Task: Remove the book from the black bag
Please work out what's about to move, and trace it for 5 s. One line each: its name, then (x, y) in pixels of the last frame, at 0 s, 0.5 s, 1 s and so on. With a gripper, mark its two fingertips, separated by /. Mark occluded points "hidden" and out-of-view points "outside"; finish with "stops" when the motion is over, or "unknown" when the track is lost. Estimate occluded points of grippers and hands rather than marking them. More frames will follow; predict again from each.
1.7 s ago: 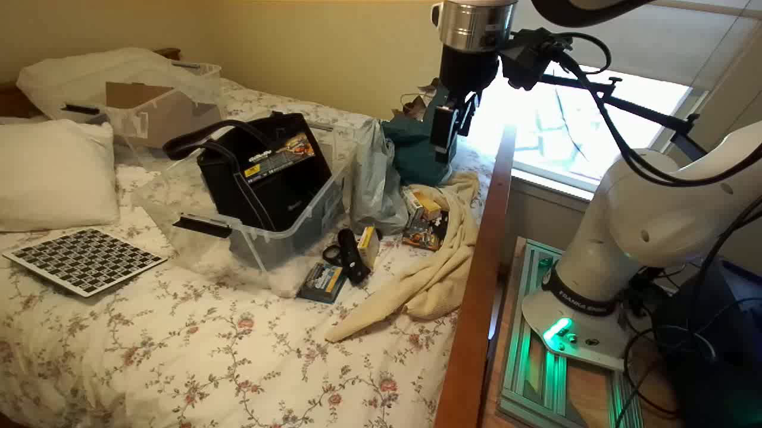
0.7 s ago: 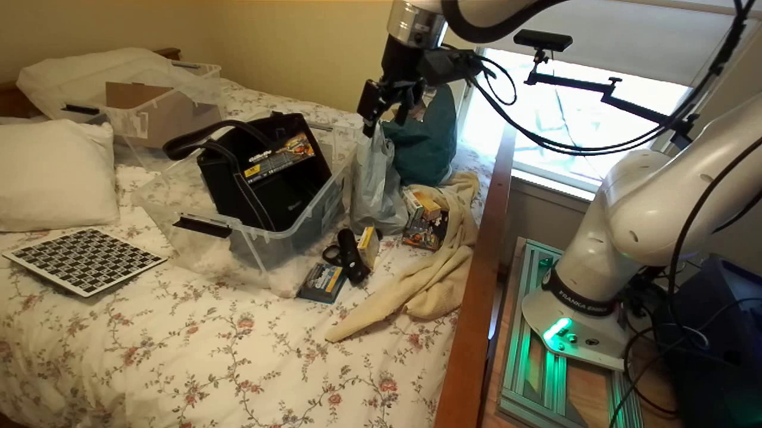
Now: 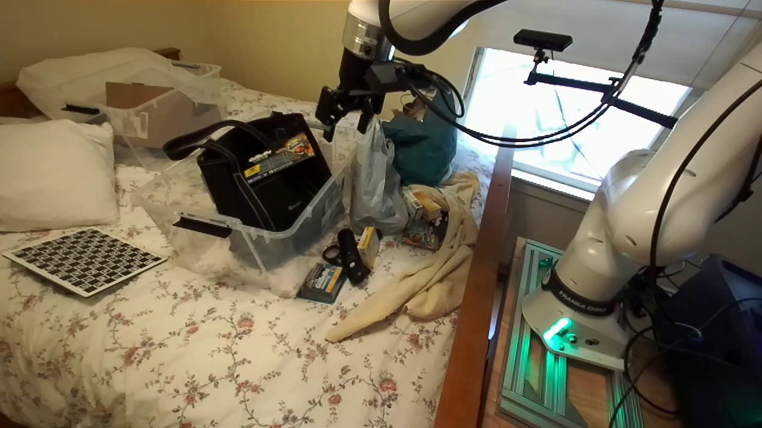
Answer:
gripper: (360, 131)/(328, 138) (355, 144)/(324, 145) (334, 147)/(304, 143) (322, 150)/(292, 144) (328, 151)/(298, 145) (330, 155)/(303, 148) (316, 157)/(290, 146) (304, 162)/(281, 150) (290, 158)/(280, 152) (286, 153)/(279, 148) (285, 145)/(279, 139)

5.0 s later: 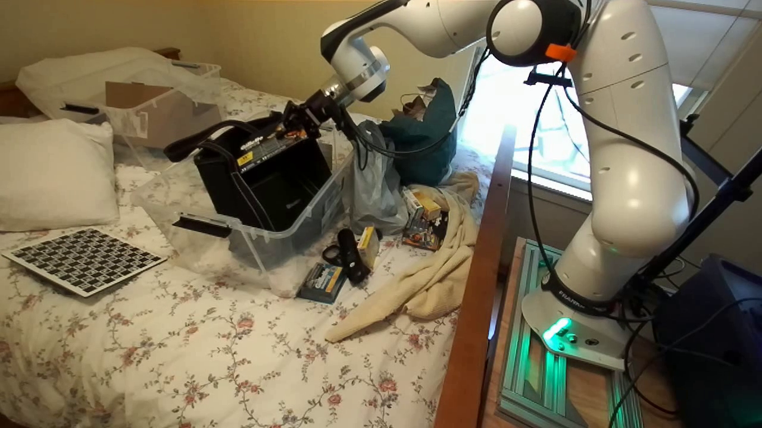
thin black book with yellow and orange print: (269, 144) (278, 132) (285, 127) (293, 122) (305, 109) (319, 101) (331, 98) (344, 96) (355, 103) (363, 112) hidden
gripper: (285, 145)/(279, 139) (292, 133)/(286, 128) (296, 126)/(290, 121) (304, 122)/(297, 118) (319, 109)/(312, 106) (335, 100)/(327, 96) (337, 101)/(330, 96) (352, 95)/(346, 88) (367, 104)/(362, 97) (370, 110)/(364, 99) (371, 111)/(358, 87)

